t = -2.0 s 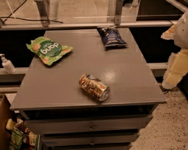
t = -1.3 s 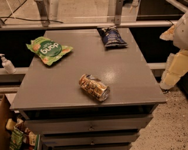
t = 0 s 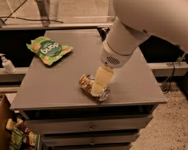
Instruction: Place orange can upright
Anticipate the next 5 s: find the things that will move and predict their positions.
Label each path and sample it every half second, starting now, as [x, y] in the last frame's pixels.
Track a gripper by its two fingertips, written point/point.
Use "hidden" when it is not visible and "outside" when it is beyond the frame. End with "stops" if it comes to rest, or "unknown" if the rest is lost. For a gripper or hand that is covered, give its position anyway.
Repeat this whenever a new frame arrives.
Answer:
orange soda can: [94, 88] [94, 88] [95, 87] [95, 87] [96, 86] [100, 85] [100, 84] [102, 81] [102, 75] [100, 68] [98, 61]
robot gripper: [95, 94]/[103, 50] [96, 94]/[104, 51] [93, 94]/[103, 55] [89, 92]/[101, 60] [84, 91]/[100, 66] [85, 93]/[104, 73] [87, 92]/[103, 73] [91, 87]/[104, 72] [91, 80]/[101, 67] [88, 72]/[98, 60] [86, 64]/[95, 53]

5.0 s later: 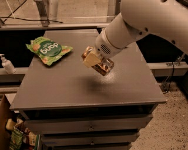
orange soda can: [98, 61] [97, 59] [95, 58] [95, 58] [96, 57] [101, 57] [105, 59] [107, 62] [110, 67] [113, 69] [115, 68]
robot gripper: [86, 64]/[95, 53] [85, 62]/[93, 49] [84, 61]/[91, 48] [84, 60]/[92, 47] [86, 58]/[93, 46] [92, 58]/[98, 46] [98, 59]/[104, 47] [100, 64]/[106, 51] [104, 68]/[111, 56] [107, 69]/[114, 57] [109, 69]/[117, 57]

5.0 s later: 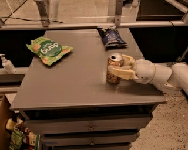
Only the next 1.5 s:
robot gripper: [109, 69]/[117, 57] [109, 73]/[116, 58] [112, 80]/[116, 56] [115, 86]/[116, 53]

